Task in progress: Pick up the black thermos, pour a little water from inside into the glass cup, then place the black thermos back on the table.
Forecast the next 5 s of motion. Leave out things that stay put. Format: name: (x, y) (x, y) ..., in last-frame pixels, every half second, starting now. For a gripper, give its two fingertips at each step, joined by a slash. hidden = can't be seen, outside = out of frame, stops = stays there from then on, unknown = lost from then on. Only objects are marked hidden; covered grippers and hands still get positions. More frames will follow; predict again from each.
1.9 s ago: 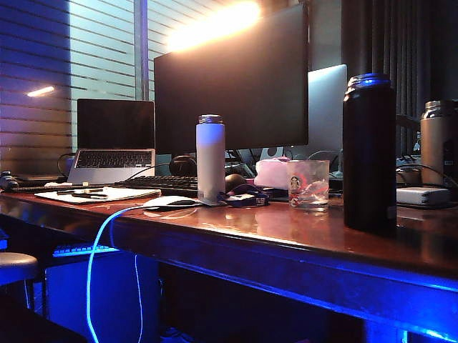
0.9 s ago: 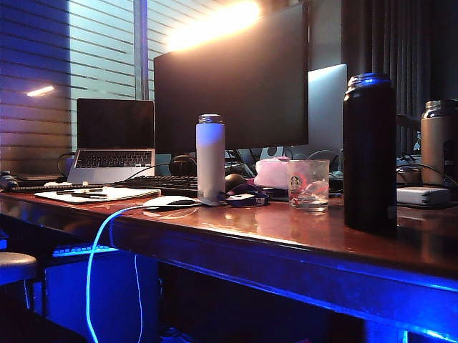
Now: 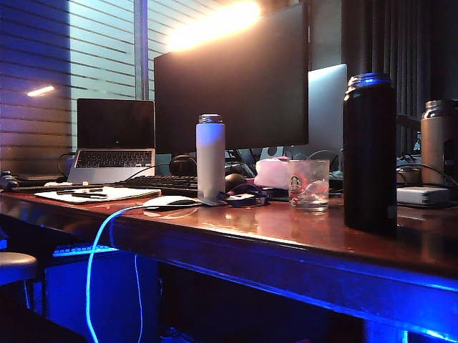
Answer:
black thermos: (369, 152) (369, 152) (369, 152) (369, 152) (369, 152) (369, 152) (370, 152) (372, 153) (381, 153) stops
robot's right gripper: outside outside (429, 78)/outside (426, 110)/outside (389, 119)/(457, 120) (354, 141)/(415, 141) (337, 140)/(395, 138) (341, 143)/(399, 140) (350, 141)/(407, 138) (341, 148)/(395, 145) (349, 146)/(388, 144)

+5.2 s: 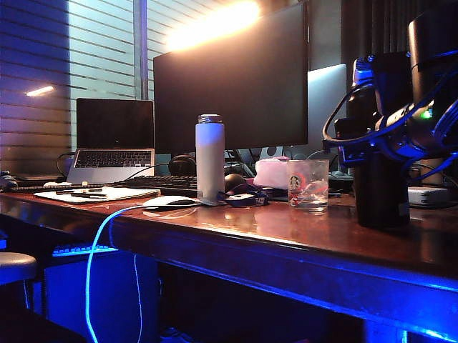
black thermos: (379, 153) (370, 141) (363, 138) (358, 141) (360, 147) (358, 151) (358, 153) (359, 155) (360, 151) (361, 149) (361, 146)
robot's right gripper: (349, 147)/(388, 144) (348, 144)/(387, 139) (345, 121)/(380, 115) (336, 146)/(365, 136) (341, 154)/(368, 140) (338, 160)/(362, 143) (339, 164)/(358, 143) (341, 169)/(357, 147) (343, 167)/(356, 143) (345, 167)/(355, 142) (346, 166)/(353, 139)

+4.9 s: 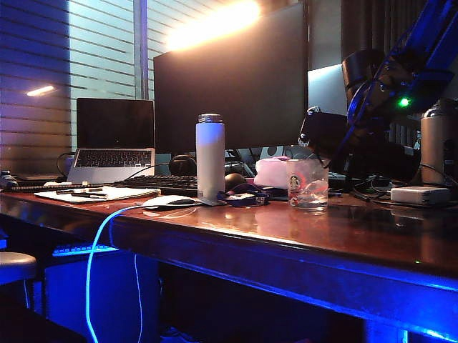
black thermos: (361, 147) (361, 145) (361, 142) (360, 140) (359, 139) (359, 139) (356, 141) (351, 146) (354, 133) (357, 93) (351, 99)
robot's right gripper: (346, 166)/(354, 140) (346, 164)/(352, 137) (347, 163)/(351, 136) (348, 162)/(349, 134) (347, 161)/(348, 133) (347, 160)/(347, 133) (347, 160)/(347, 133) (335, 162)/(343, 136) (334, 151)/(353, 130) (332, 91)/(359, 77) (325, 101)/(354, 95)

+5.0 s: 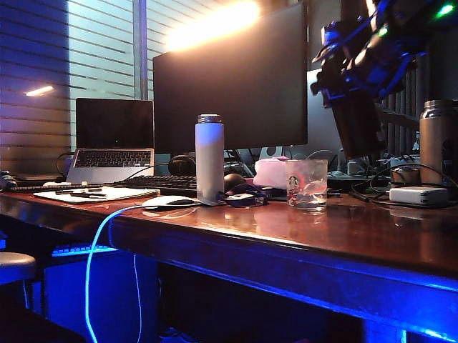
black thermos: (351, 99) (361, 115) (366, 142) (367, 154) stops
robot's right gripper: (325, 101)/(354, 95) (333, 108)/(365, 106) (336, 139)/(369, 138) (322, 149)/(368, 148) (325, 132)/(368, 131) (331, 93)/(376, 93) (352, 12)/(395, 14) outside outside outside outside

